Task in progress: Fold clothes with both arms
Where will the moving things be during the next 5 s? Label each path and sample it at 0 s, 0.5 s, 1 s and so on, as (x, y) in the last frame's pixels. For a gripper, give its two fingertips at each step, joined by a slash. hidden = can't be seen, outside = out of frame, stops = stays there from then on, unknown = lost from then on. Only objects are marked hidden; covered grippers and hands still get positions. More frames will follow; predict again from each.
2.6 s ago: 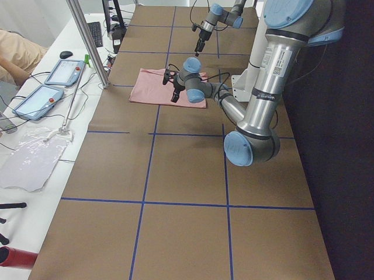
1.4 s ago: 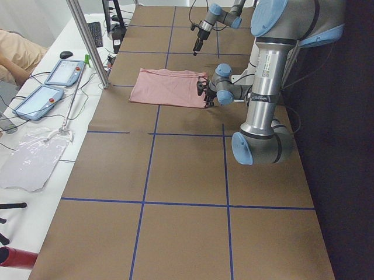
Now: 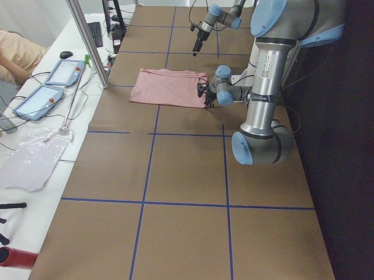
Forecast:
robot's right gripper: (194, 56)/(194, 52) (194, 57)/(193, 52) (192, 61)/(193, 56) (192, 71)/(196, 66) (199, 77)/(203, 72) (199, 80)/(203, 76) (201, 81)/(204, 77) stops

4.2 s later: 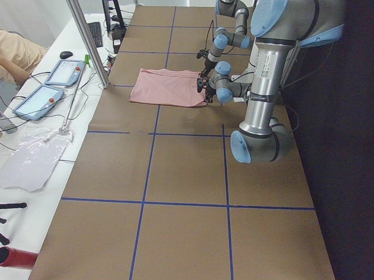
pink cloth: (169, 88) (169, 88) (170, 87) (171, 85) (177, 85) (182, 84) (183, 84) (179, 85) stops
robot's left gripper: (205, 101)/(205, 101) (205, 101)/(205, 101) (205, 101)/(205, 101) (207, 91)/(207, 91) (217, 72)/(217, 72) (213, 72)/(213, 72) (190, 79)/(190, 79) (153, 89)/(154, 87) (146, 95)/(150, 86) (151, 100)/(158, 90) (137, 129)/(150, 121)
robot's right gripper: (201, 81)/(204, 78) (203, 80)/(203, 79) (202, 79)/(203, 79) (202, 72)/(203, 72) (209, 55)/(210, 55) (210, 55)/(210, 55) (191, 60)/(191, 60) (163, 68)/(164, 65) (154, 65)/(157, 58) (163, 48)/(164, 41) (173, 17)/(170, 12)

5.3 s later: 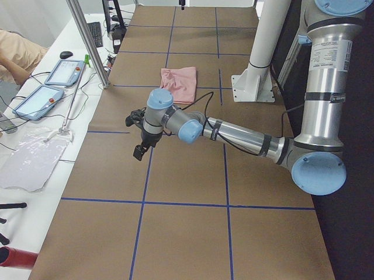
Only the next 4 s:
robot's left gripper: (139, 160)/(152, 148) (141, 189)/(151, 172) (150, 205)/(160, 186) (151, 204)/(161, 184) (152, 202)/(162, 182) (152, 199)/(162, 179) (150, 198)/(161, 178) (151, 199)/(161, 179) (153, 200)/(163, 181)
robot's right gripper: (183, 11)/(180, 6) (189, 9)/(188, 4) (189, 4)/outside stops

